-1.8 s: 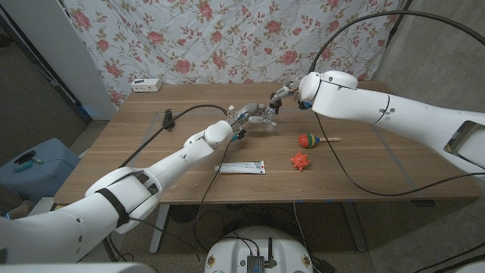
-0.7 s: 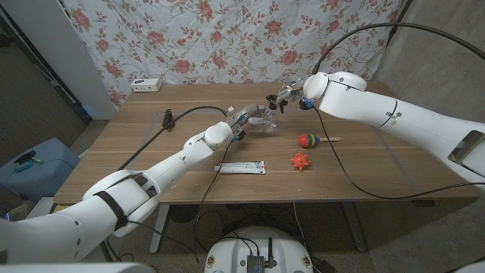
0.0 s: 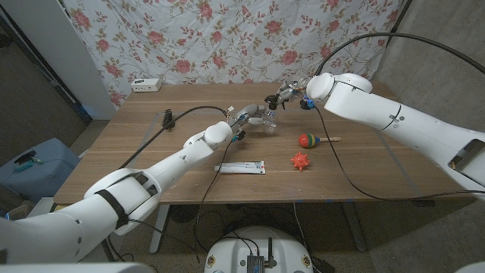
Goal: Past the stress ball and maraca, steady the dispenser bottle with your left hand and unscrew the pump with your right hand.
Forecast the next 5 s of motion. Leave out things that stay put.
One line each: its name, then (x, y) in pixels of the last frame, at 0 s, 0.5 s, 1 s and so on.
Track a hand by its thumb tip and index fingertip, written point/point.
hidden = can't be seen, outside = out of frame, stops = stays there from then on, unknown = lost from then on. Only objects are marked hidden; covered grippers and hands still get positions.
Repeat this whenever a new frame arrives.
right hand: (278, 102)/(277, 94) (280, 102)/(275, 95) (281, 102)/(273, 96) (281, 101)/(272, 96) (281, 99)/(271, 96) (280, 98)/(271, 95) (280, 96)/(271, 93) (281, 93)/(276, 87) (279, 88)/(282, 82) (274, 85)/(286, 78) (272, 86)/(287, 78)

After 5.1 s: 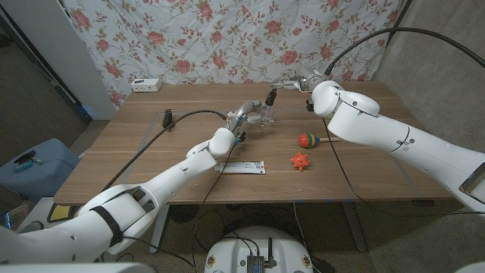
right hand: (271, 86)/(287, 78) (269, 87)/(286, 80) (265, 88)/(283, 81) (264, 89)/(280, 82) (268, 93)/(277, 85) (267, 96)/(276, 86) (270, 98)/(279, 89) (274, 98)/(279, 86) (276, 97)/(276, 86) stops

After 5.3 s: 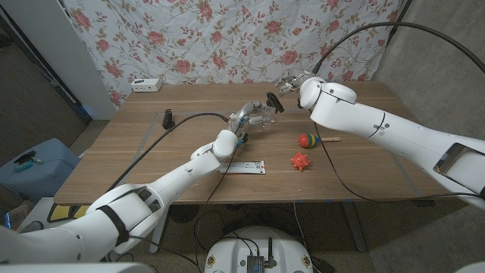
right hand: (280, 95)/(277, 84) (283, 89)/(284, 79) (283, 82)/(291, 76) (279, 82)/(292, 76) (273, 86)/(289, 79) (269, 91)/(286, 86) (267, 96)/(283, 90) (268, 100)/(281, 93) (269, 101)/(281, 93) stops

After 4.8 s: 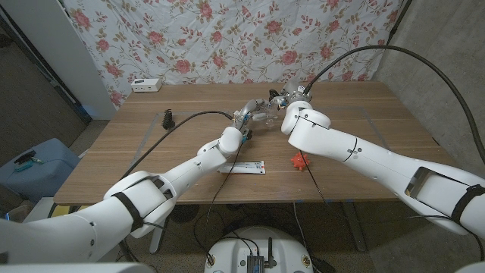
clear plastic dispenser bottle: (271, 114) (271, 114) (271, 114) (271, 114) (269, 114) (268, 115) (266, 115) (264, 117) (262, 118) stops
black spray pump with dip tube: (276, 98) (276, 98) (276, 98) (276, 96) (275, 95) (276, 94) (276, 92) (278, 89) (280, 88) (282, 86) (285, 86)
left hand: (277, 117)/(270, 103) (277, 117)/(270, 104) (277, 117)/(270, 104) (277, 118)/(271, 105) (276, 118)/(269, 105) (275, 118)/(267, 105) (273, 118)/(266, 105) (271, 120)/(263, 106) stops
right hand: (271, 102)/(282, 93) (272, 102)/(282, 93) (273, 102)/(283, 93) (273, 101)/(282, 90) (272, 99)/(280, 89) (272, 97)/(279, 86) (274, 95)/(278, 83) (277, 93)/(281, 83) (278, 90)/(284, 80) (280, 88)/(286, 78) (283, 88)/(289, 77)

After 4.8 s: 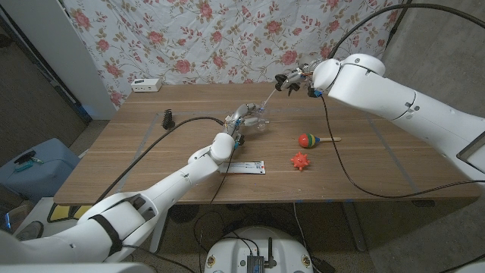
clear plastic dispenser bottle: (261, 118) (259, 119) (258, 119) (258, 119) (258, 119) (257, 119) (255, 120) (252, 121) (250, 122) (248, 123) (247, 124)
black spray pump with dip tube: (284, 85) (287, 86) (290, 88) (293, 90) (296, 92) (298, 96) (299, 98) (298, 99) stops
left hand: (268, 121)/(261, 107) (267, 122)/(259, 107) (265, 123)/(258, 108) (265, 123)/(258, 108) (265, 123)/(258, 108) (264, 123)/(256, 108) (264, 124)/(255, 108) (261, 125)/(252, 110) (259, 126)/(249, 112) (257, 128)/(247, 113) (256, 128)/(246, 114)
right hand: (282, 87)/(288, 77) (286, 89)/(290, 78) (289, 91)/(294, 80) (293, 93)/(296, 82) (296, 95)/(299, 84) (297, 97)/(300, 87) (298, 99)/(300, 89) (297, 101)/(299, 91) stops

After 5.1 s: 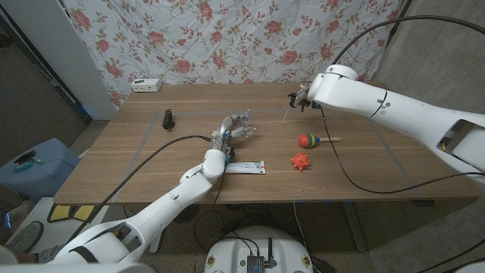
left hand: (255, 128)/(246, 114) (255, 128)/(245, 115) (254, 128)/(244, 115) (253, 127)/(244, 114) (253, 127)/(244, 114) (254, 127)/(245, 113) (254, 126)/(244, 112) (250, 125)/(241, 112) (246, 121)/(237, 111) (243, 116)/(234, 108) (239, 111)/(231, 105)

